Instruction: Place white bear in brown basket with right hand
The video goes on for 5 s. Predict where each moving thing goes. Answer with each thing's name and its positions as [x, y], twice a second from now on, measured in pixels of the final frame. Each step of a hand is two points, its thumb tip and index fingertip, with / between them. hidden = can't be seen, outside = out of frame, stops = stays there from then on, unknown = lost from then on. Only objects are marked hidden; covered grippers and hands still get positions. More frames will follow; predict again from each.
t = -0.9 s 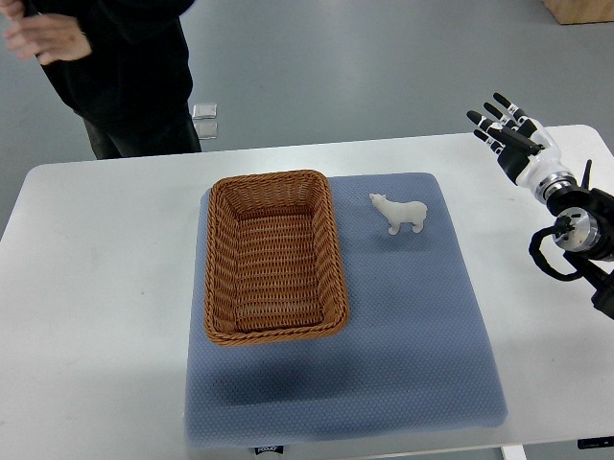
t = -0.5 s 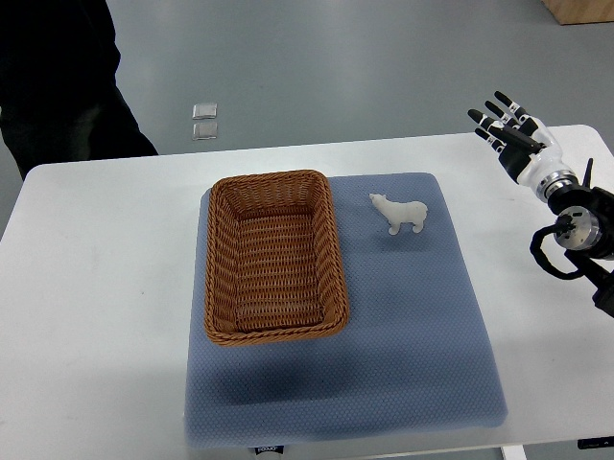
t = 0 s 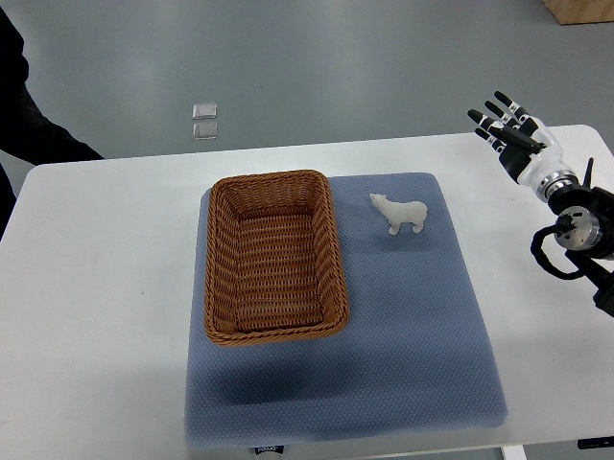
white toy bear: [400, 214] [400, 214] [400, 214] [400, 214] [400, 214] [400, 214] [400, 214] [399, 215] [348, 231] [297, 248] [278, 268]
right robot hand: [470, 112]/[497, 94] [471, 112]/[498, 92] [469, 113]/[496, 92] [452, 131]/[474, 99] [409, 192]/[406, 130] [399, 229]/[376, 170] [405, 228]/[386, 185] [412, 227]/[395, 199] [364, 241]/[340, 218] [317, 256]/[285, 237] [322, 222]/[296, 177]

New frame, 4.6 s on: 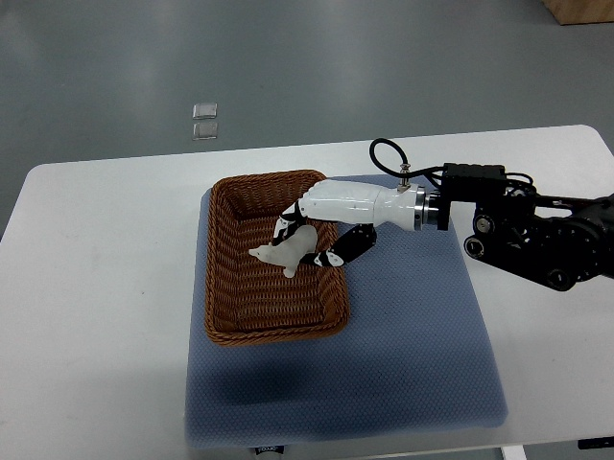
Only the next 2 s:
white toy bear: [287, 251] [276, 272] [264, 294] stops
right robot hand: [307, 259]/[274, 241] [326, 213]/[302, 161] [345, 166]/[329, 82] [406, 120]/[429, 66] [439, 119]/[470, 91]

